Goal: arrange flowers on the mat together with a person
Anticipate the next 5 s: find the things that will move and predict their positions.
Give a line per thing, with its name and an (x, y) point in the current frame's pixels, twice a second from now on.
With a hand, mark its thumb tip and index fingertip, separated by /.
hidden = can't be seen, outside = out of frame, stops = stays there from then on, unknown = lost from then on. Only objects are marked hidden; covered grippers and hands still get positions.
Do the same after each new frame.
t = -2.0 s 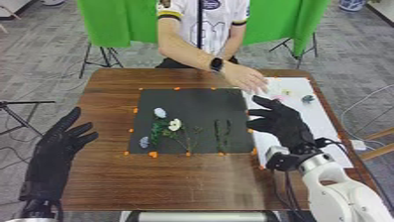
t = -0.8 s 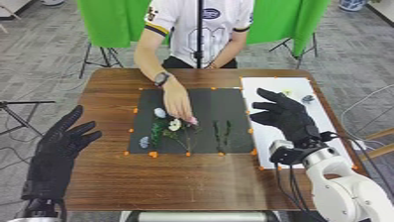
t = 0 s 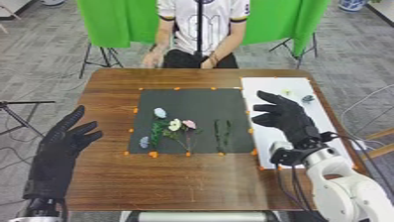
gray-green flower: (308, 99) hidden hidden (308, 99) (308, 100) (306, 105) (296, 104) (251, 94) (226, 106) (222, 118) (223, 122)
left robot hand: (83, 107)/(97, 123) (85, 107)/(98, 124) (86, 107)/(99, 124) (86, 105)/(99, 121) (86, 102)/(100, 119) stops
right robot hand: (258, 93)/(253, 108) (278, 92)/(278, 100) (296, 93)/(303, 88) (306, 94)/(309, 99) (302, 98)/(307, 101) (301, 105)/(307, 107) (291, 104)/(297, 106) (246, 94)/(253, 97) (222, 105)/(228, 108) (218, 115)/(224, 118) (217, 118)/(223, 122)
human hand on the left: (159, 65)/(152, 68) (165, 67)/(160, 72) stops

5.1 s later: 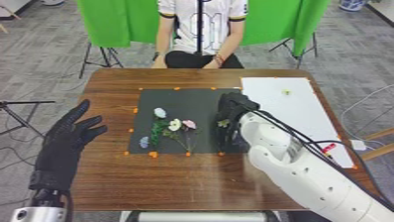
pale yellow flower: (286, 93) (286, 93) (286, 93) hidden hidden (275, 101) (246, 123) (238, 133) stops
right robot hand: (217, 118)/(223, 122) (214, 113)/(222, 111) (217, 91)/(223, 81) (251, 77)/(253, 89) (261, 86)/(257, 100) (259, 91)/(254, 105) (261, 95)/(255, 109) (262, 97)/(256, 111) stops
human hand on the left: (166, 67)/(161, 72) (166, 67)/(161, 72) (166, 67)/(161, 72) (168, 61)/(164, 67) (211, 63)/(210, 69) (263, 89)/(266, 93) (248, 115)/(251, 122) (238, 101)/(231, 112) (213, 89)/(207, 98) (188, 78)/(183, 85) (164, 67)/(159, 72)

